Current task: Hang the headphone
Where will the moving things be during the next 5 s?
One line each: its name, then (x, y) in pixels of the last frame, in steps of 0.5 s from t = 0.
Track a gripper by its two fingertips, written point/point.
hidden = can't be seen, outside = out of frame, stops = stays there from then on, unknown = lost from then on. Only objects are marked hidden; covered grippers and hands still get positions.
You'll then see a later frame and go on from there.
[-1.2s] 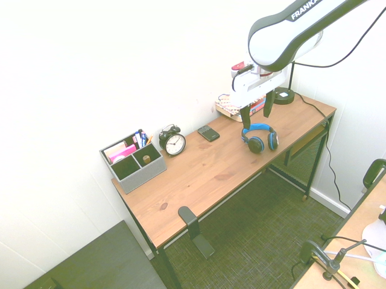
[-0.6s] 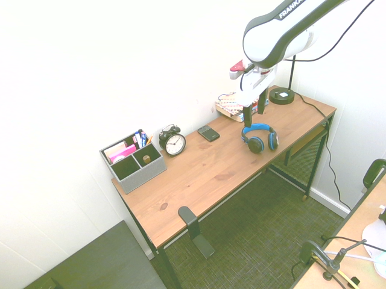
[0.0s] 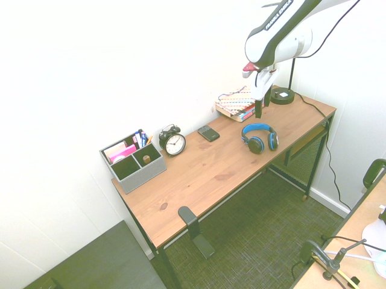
blue and black headphones: (260, 138) (260, 138) (260, 138) (260, 139) (257, 142) (250, 138) (239, 148) (227, 190) (217, 225) (212, 244) (210, 256)
robot gripper: (258, 118)/(267, 107) (254, 127)/(263, 116) (254, 130)/(262, 119) (252, 132)/(259, 123) (253, 133)/(257, 127) (253, 130)/(256, 125) (244, 137)/(247, 132) (228, 170)/(230, 164) (215, 199)/(217, 193) (211, 219)/(212, 214) (208, 232)/(210, 227)

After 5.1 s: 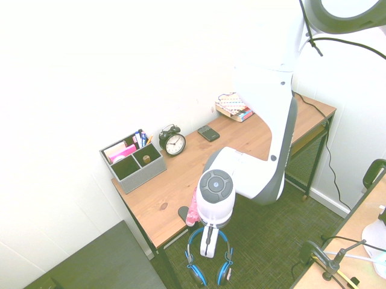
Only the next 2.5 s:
blue and black headphones: (209, 258) (211, 258) (210, 256) (194, 249) (202, 257) (206, 261)
robot gripper: (207, 234)/(209, 229) (205, 238)/(210, 226) (202, 241)/(209, 222) (192, 237)/(203, 216) (180, 202)/(197, 181) (192, 107)/(213, 95)

